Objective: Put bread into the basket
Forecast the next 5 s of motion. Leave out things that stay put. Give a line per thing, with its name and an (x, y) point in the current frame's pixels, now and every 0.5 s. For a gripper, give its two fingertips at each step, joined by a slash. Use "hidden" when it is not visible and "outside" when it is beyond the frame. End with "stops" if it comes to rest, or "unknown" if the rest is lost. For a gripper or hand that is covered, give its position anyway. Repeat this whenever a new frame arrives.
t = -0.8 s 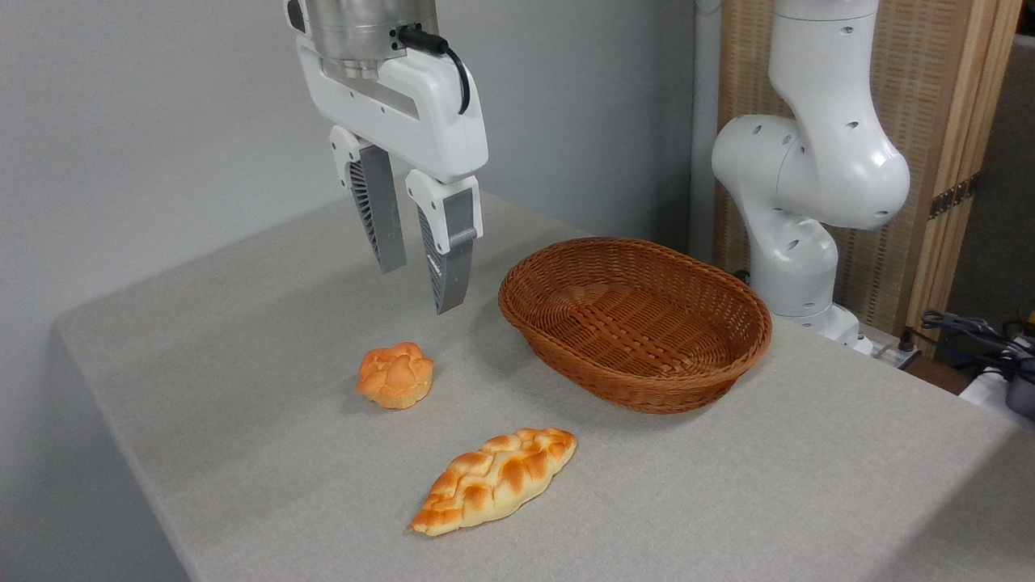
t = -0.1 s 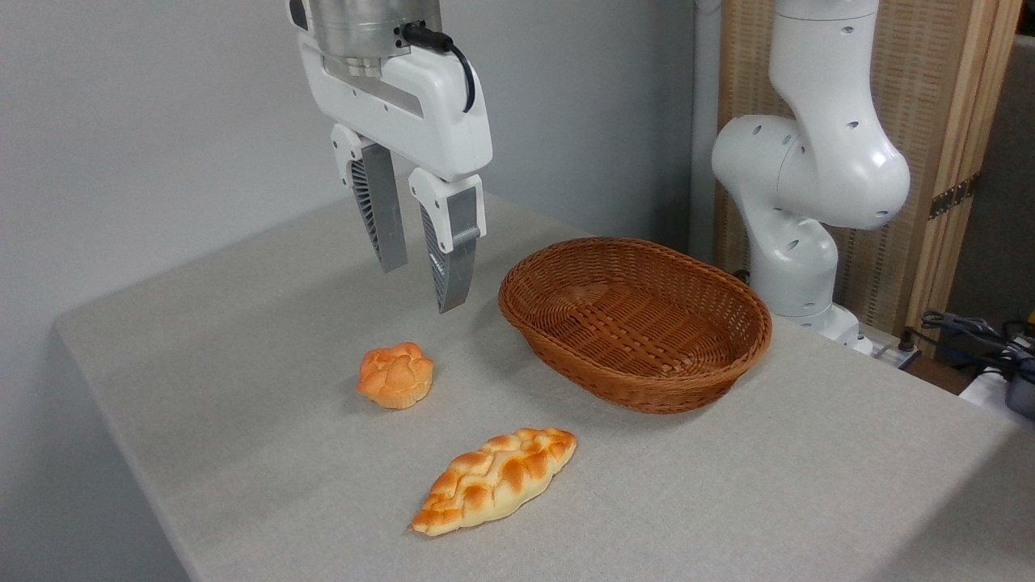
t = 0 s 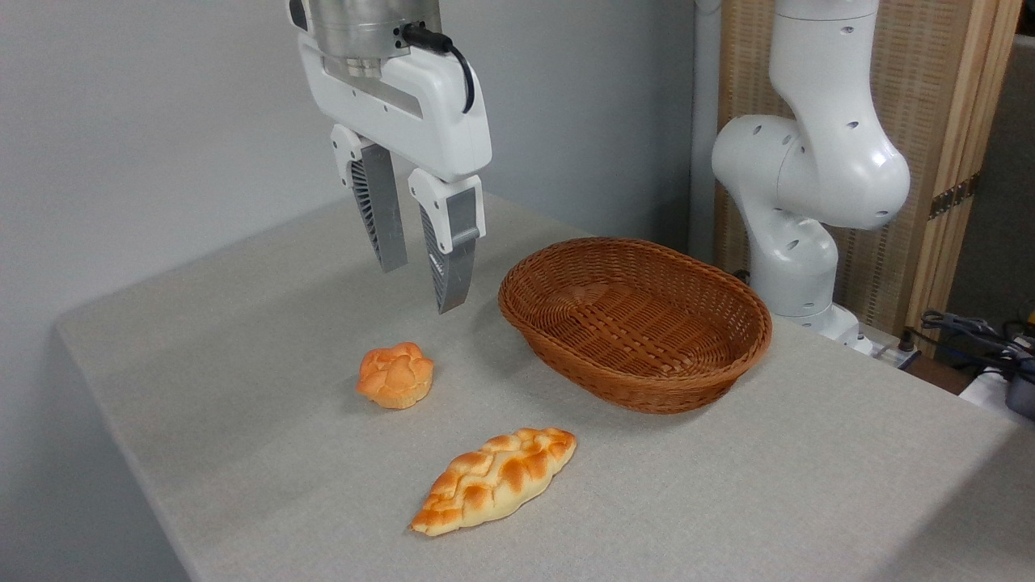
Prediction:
small round bread roll: (395, 375) (395, 375) (395, 375) (395, 378) (398, 382) (446, 302) (587, 247) (594, 275) (602, 302) stops
white gripper with gray fingers: (395, 268)/(451, 309) (370, 317)/(396, 357) (387, 349)/(406, 390) (392, 361)/(407, 392) (398, 370)/(406, 383) (442, 288)/(453, 299) (585, 238)/(589, 249) (580, 244)/(580, 269) (574, 251)/(571, 289) (479, 211)/(503, 258) (385, 251)/(431, 285)

